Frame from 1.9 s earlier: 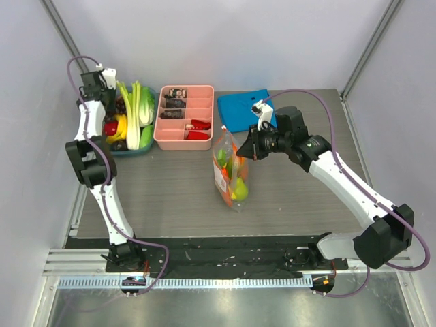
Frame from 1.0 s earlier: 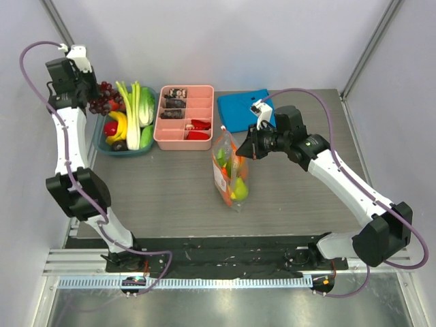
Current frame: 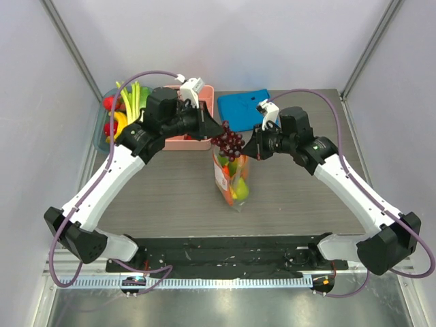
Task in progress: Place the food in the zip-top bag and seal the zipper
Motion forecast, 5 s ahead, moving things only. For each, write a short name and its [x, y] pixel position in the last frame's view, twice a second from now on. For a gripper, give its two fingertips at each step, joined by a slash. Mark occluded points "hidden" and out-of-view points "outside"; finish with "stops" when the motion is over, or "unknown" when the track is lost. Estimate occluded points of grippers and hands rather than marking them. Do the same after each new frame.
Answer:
clear zip-top bag with orange zipper: [231, 171] [236, 172] [238, 173] [239, 174] [242, 176] [244, 182] [247, 186] [249, 186] [255, 186] [250, 185] [240, 190]
bunch of dark red grapes: [228, 142] [238, 152] [235, 165] [234, 158] [237, 160] [236, 168] [235, 180] [237, 179] [246, 175] [242, 181] [230, 192]
green pear: [240, 189] [246, 189] [247, 190] [248, 191] [249, 192] [253, 194] [262, 193] [263, 193] [268, 193] [271, 190] [258, 189]
yellow banana: [234, 193] [239, 193] [240, 194] [237, 194] [238, 194] [241, 197] [252, 202] [253, 202] [257, 200] [260, 198] [254, 200]
orange carrot: [228, 187] [233, 187] [232, 188] [232, 187] [233, 188] [235, 193] [243, 202] [244, 202] [248, 201] [254, 203] [250, 206]
round orange fruit: [243, 171] [248, 171] [249, 173] [253, 174] [258, 176] [261, 177] [258, 168] [258, 168] hidden hidden [235, 174]
left gripper: [223, 132]/[224, 129] [235, 143]/[236, 140] [241, 152]/[241, 149] [242, 146]/[243, 143] [242, 152]/[247, 149] [241, 163]/[253, 162] [209, 167]/[226, 160] [219, 185]/[228, 175] [238, 182]/[244, 174] [210, 180]/[228, 171] [207, 195]/[213, 181]
right gripper: [241, 151]/[243, 154] [250, 152]/[252, 155] [252, 157]/[253, 160] [251, 160]/[252, 163] [252, 161]/[253, 164] [255, 167]/[256, 170] [257, 173]/[258, 176] [256, 173]/[258, 176] [255, 174]/[256, 176] [251, 170]/[252, 173] [242, 169]/[243, 172]

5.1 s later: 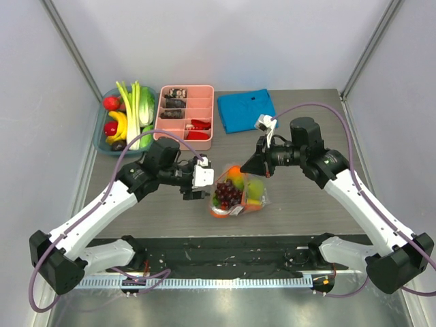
clear zip-top bag with orange zipper: [238, 191] [241, 193] [236, 191] [230, 191] [229, 192] [228, 193] [229, 193] [229, 193] [230, 193] [226, 192] [222, 191]
bunch of dark red grapes: [228, 194] [234, 199] [236, 197] [232, 192] [232, 191] [232, 190] [233, 190] [233, 191] [233, 191] [230, 191] [226, 190]
yellow banana: [252, 201] hidden [214, 202] [215, 207] [215, 208] [215, 208] [215, 208] [215, 208] [215, 208] [211, 206] [204, 202]
orange carrot: [249, 207] hidden [232, 213] [236, 209] [237, 208] [237, 207] [237, 207] [237, 208] [237, 208] [233, 206] [228, 205]
round orange fruit: [235, 174] [234, 178] [216, 189] [201, 199] [200, 201] [199, 202] [200, 200] [200, 201] [200, 201] [196, 197] [192, 192]
left gripper: [207, 198]/[211, 183] [216, 195]/[219, 186] [220, 182]/[223, 178] [218, 170]/[221, 167] [218, 170]/[220, 167] [217, 172]/[220, 169] [219, 173]/[221, 170] [220, 174]/[222, 171] [220, 174]/[222, 170] [218, 173]/[220, 170] [216, 172]/[218, 170]
right gripper: [240, 169]/[241, 172] [240, 170]/[242, 173] [243, 169]/[244, 172] [246, 174]/[263, 182] [230, 181]/[253, 189] [224, 173]/[232, 177] [228, 170]/[230, 174] [229, 161]/[227, 180] [224, 160]/[224, 173] [225, 165]/[225, 174] [229, 172]/[229, 177]

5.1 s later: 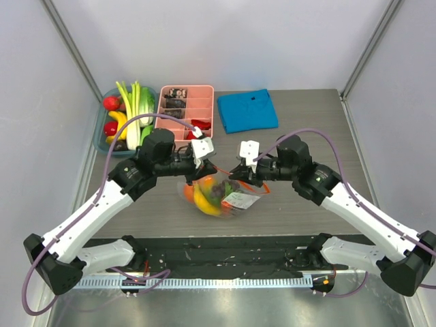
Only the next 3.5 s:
clear zip-top bag with orange zipper: [221, 191] [217, 189] [215, 186] [215, 184] [219, 182] [218, 182] [209, 175] [212, 174]
bunch of dark red grapes: [225, 190] [223, 188] [221, 185] [220, 183] [224, 184] [224, 190] [208, 189] [209, 188]
yellow banana: [204, 202] [200, 198] [197, 195] [197, 192] [201, 187] [202, 180] [194, 173] [191, 172]
orange carrot: [228, 204] [221, 204] [218, 201] [218, 198] [219, 196] [211, 196] [196, 185] [199, 182]
round orange fruit: [191, 191] [190, 186] [187, 183] [186, 181] [190, 178] hidden hidden hidden
left gripper: [215, 172]/[217, 170] [208, 166]/[210, 163] [205, 162]/[207, 160] [209, 161]/[211, 158] [208, 160]/[213, 155] [195, 159]/[208, 147] [177, 154]/[186, 137] [170, 156]/[174, 140]
right gripper: [230, 172]/[229, 177] [247, 185]/[246, 189] [259, 197]/[259, 202] [253, 190]/[253, 199] [236, 172]/[234, 181] [224, 174]/[225, 179] [217, 166]/[218, 169] [231, 165]/[232, 168]

